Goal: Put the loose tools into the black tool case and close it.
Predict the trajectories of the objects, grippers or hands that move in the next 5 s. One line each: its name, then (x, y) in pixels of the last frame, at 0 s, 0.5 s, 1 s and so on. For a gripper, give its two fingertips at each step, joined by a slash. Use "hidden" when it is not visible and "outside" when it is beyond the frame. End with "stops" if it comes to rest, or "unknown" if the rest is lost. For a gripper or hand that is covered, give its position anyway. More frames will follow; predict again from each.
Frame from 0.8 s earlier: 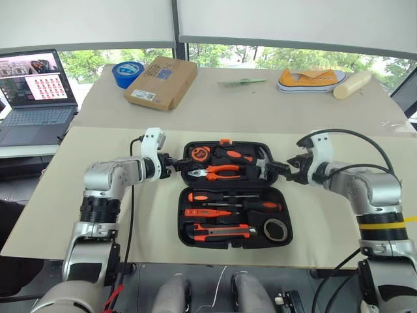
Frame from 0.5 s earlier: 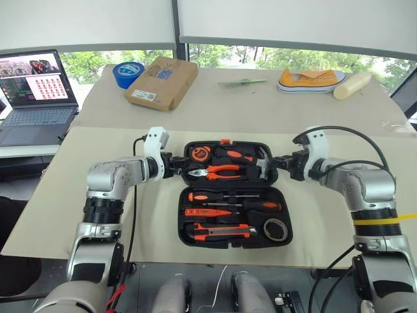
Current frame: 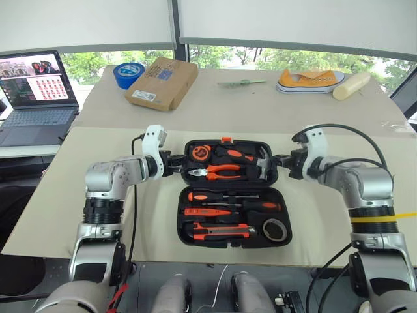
black tool case: (233, 194) (237, 155) (239, 173) (241, 191) (241, 193) (244, 191) (246, 188) (247, 188) (246, 187) (244, 186) (241, 184)
left gripper: (187, 157)/(186, 166) (192, 123)/(190, 148) (164, 151)/(173, 171) (136, 178)/(156, 194) (149, 165)/(166, 178) (192, 166)/(201, 175) (235, 168)/(237, 171) (234, 183)/(236, 185) (238, 183)/(240, 185) (243, 183)/(244, 185) (243, 182)/(244, 185)
right gripper: (274, 156)/(272, 162) (279, 123)/(280, 135) (299, 167)/(296, 180) (319, 211)/(313, 226) (312, 223)/(311, 229) (300, 209)/(300, 213) (289, 194)/(289, 196) (273, 209)/(273, 211) (268, 209)/(268, 211) (273, 204)/(273, 206) (272, 199)/(272, 201)

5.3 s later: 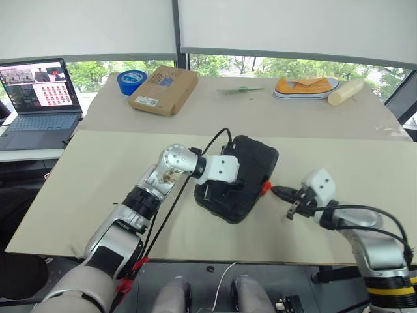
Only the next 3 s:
right gripper: (271, 188)/(271, 190) (272, 189)/(272, 191) (271, 197)/(271, 199) (265, 193)/(265, 195) (265, 188)/(265, 190) (261, 177)/(261, 179) (255, 167)/(255, 169)

